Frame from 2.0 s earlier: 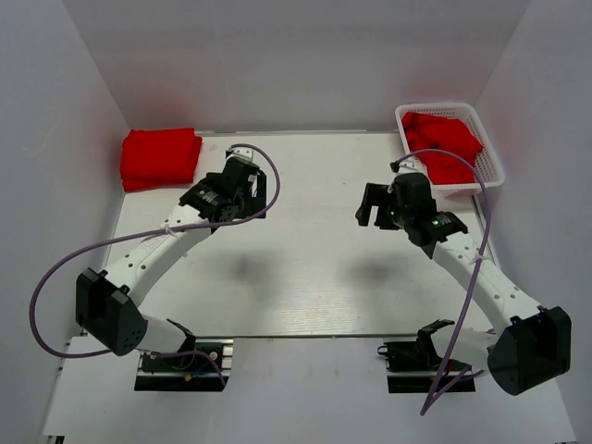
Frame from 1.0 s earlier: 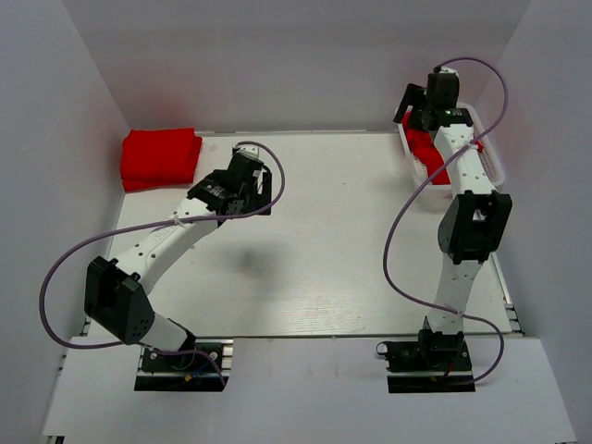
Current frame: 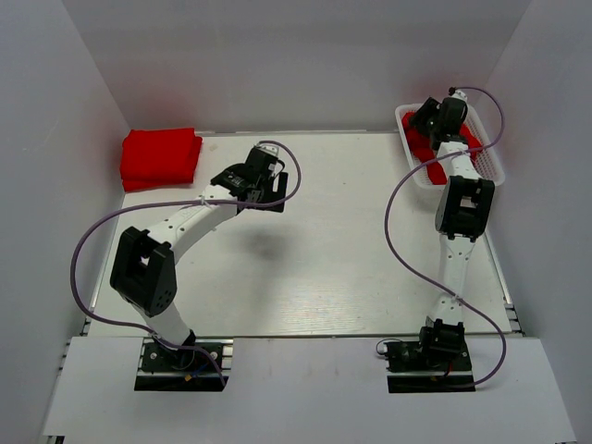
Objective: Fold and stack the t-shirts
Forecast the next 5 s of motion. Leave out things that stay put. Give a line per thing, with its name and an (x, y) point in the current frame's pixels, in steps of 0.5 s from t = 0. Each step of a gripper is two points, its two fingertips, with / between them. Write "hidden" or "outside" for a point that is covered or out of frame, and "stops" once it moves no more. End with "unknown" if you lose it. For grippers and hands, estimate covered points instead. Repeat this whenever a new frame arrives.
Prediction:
red t-shirt with white tag: (442, 148) (443, 145) (454, 129) (444, 119) (393, 126) (317, 178) (314, 228) stops
robot's left gripper: (246, 200)/(276, 205) (246, 199)/(276, 204) (248, 198)/(277, 201) (239, 210)/(269, 211) (226, 208)/(257, 205) (213, 210)/(246, 205) (208, 220)/(241, 214) (213, 223)/(245, 218) (218, 220)/(250, 218) (227, 224)/(258, 223) (252, 247)/(276, 250)
robot's right gripper: (410, 118)/(421, 125) (422, 117)/(422, 117) (483, 55)/(483, 55) (487, 11)/(487, 11) outside (320, 75)/(320, 75) (319, 224)/(332, 223) (339, 189)/(365, 186) (367, 189)/(398, 189) (366, 193)/(396, 194) (357, 216)/(385, 216)

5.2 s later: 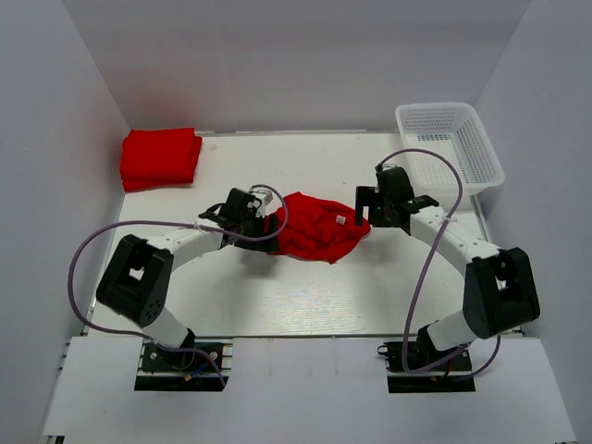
red t-shirt with white tag: (314, 228) (314, 228) (313, 225) (315, 205) (324, 159) (323, 156) (312, 217) (305, 251) (296, 221) stops
robot's left gripper: (258, 246)/(279, 249) (273, 248)/(273, 248) (271, 230)/(271, 230) (256, 182)/(256, 182) (223, 95)/(223, 95) (134, 65)/(134, 65) (169, 68)/(169, 68) (235, 151)/(235, 151) (226, 144)/(251, 145) (231, 157)/(258, 157) (243, 234)/(269, 231)
robot's right gripper: (356, 220)/(384, 221) (351, 227)/(372, 228) (359, 229)/(359, 229) (381, 183)/(381, 183) (429, 99)/(429, 99) (524, 75)/(524, 75) (466, 83)/(466, 83) (363, 152)/(363, 152) (333, 136)/(357, 134) (338, 137)/(363, 135) (341, 182)/(365, 181)

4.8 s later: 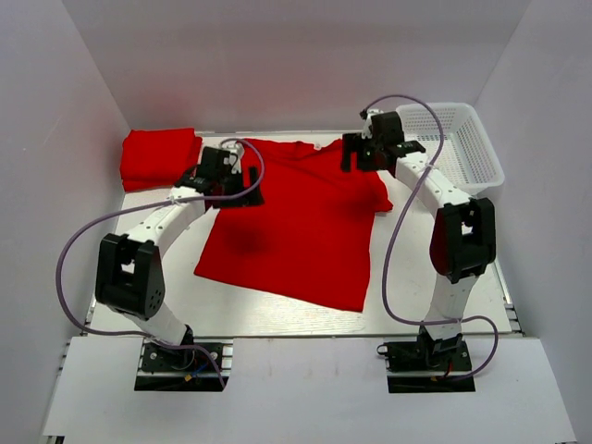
robot's left gripper: (237, 204)/(263, 202) (240, 259)/(267, 253) (235, 255)/(261, 245) (227, 216)/(252, 208) (241, 177)/(266, 173) (227, 170)/(254, 167) (201, 264)/(231, 255) (206, 281)/(235, 270) (211, 283)/(238, 272) (211, 282)/(236, 271) (222, 270)/(222, 270)
robot's right gripper: (342, 167)/(367, 165) (334, 186)/(358, 185) (341, 197)/(365, 196) (351, 244)/(376, 245) (328, 268)/(350, 263) (335, 240)/(359, 232) (342, 280)/(369, 269) (334, 289)/(362, 283) (334, 292)/(363, 288) (339, 291)/(368, 288) (339, 289)/(368, 286)

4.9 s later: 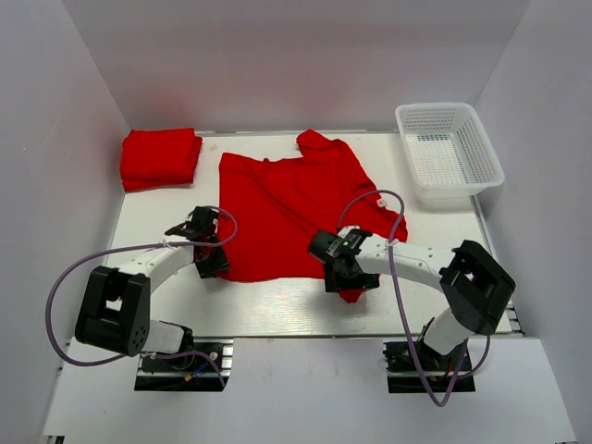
red t-shirt with white tag: (301, 216) (301, 218) (300, 219) (301, 220) (304, 223) (306, 225) (304, 190) (327, 103) (324, 169) (309, 233) (304, 240)
robot's left gripper: (216, 275)/(226, 271) (220, 273)/(220, 273) (219, 275)/(219, 275) (216, 271)/(216, 271) (208, 272)/(208, 272) (209, 263)/(209, 263) (214, 148)/(214, 148) (161, 49)/(161, 49) (71, 62)/(71, 62) (178, 103)/(178, 103) (210, 178)/(210, 178)
robot's right gripper: (339, 289)/(368, 287) (338, 290)/(366, 286) (350, 288)/(350, 288) (357, 294)/(357, 294) (383, 310)/(383, 310) (383, 303)/(383, 303) (394, 180)/(394, 180) (503, 39)/(503, 39) outside (484, 79)/(484, 79) (379, 137)/(379, 137)

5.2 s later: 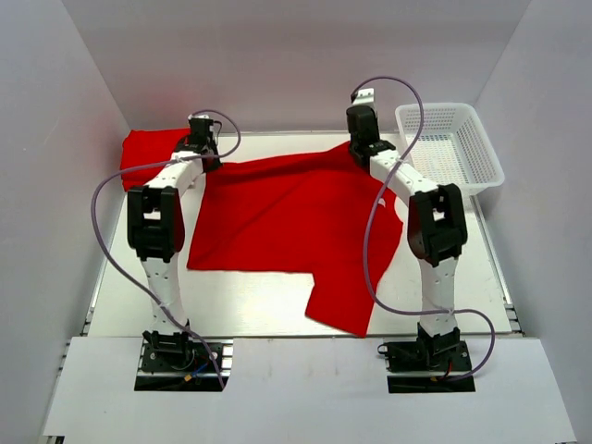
robot's left gripper: (211, 167)/(211, 167) (210, 157)/(210, 157) (211, 164)/(211, 164) (208, 174)/(208, 174) (193, 173)/(220, 169) (208, 164)/(233, 161) (201, 181)/(227, 178) (191, 180)/(219, 175) (187, 191)/(216, 185) (187, 196)/(215, 189) (187, 198)/(216, 191)
robot's right gripper: (373, 134)/(373, 134) (372, 136)/(372, 136) (380, 173)/(380, 173) (372, 196)/(379, 196) (355, 198)/(383, 197) (341, 202)/(357, 199) (350, 210)/(361, 209) (356, 210)/(359, 209) (355, 209)/(355, 209) (348, 202)/(348, 202) (331, 211)/(331, 211)

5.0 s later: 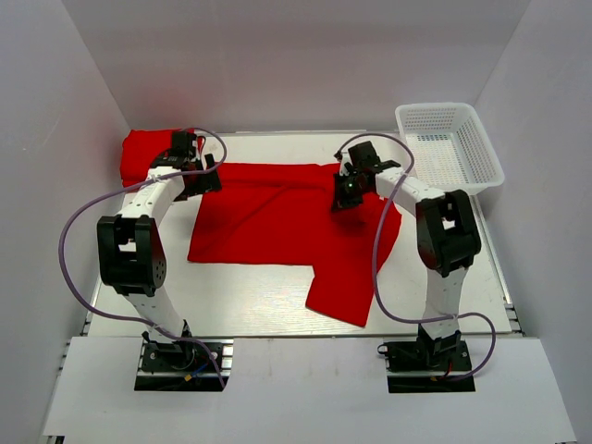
robot's left gripper: (187, 198)/(215, 191) (189, 207)/(217, 198) (188, 231)/(215, 219) (182, 264)/(209, 248) (180, 269)/(203, 252) (182, 263)/(196, 252) (194, 253)/(194, 253) (194, 258)/(194, 258) (194, 258)/(194, 258) (195, 267)/(195, 267) (193, 267)/(193, 267)
robot's right gripper: (332, 211)/(332, 211) (322, 211)/(328, 211) (323, 214)/(347, 209) (332, 273)/(357, 260) (331, 291)/(356, 278) (333, 293)/(359, 282) (339, 303)/(365, 292) (343, 320)/(369, 309) (350, 316)/(362, 311) (351, 323)/(351, 323) (357, 312)/(357, 312)

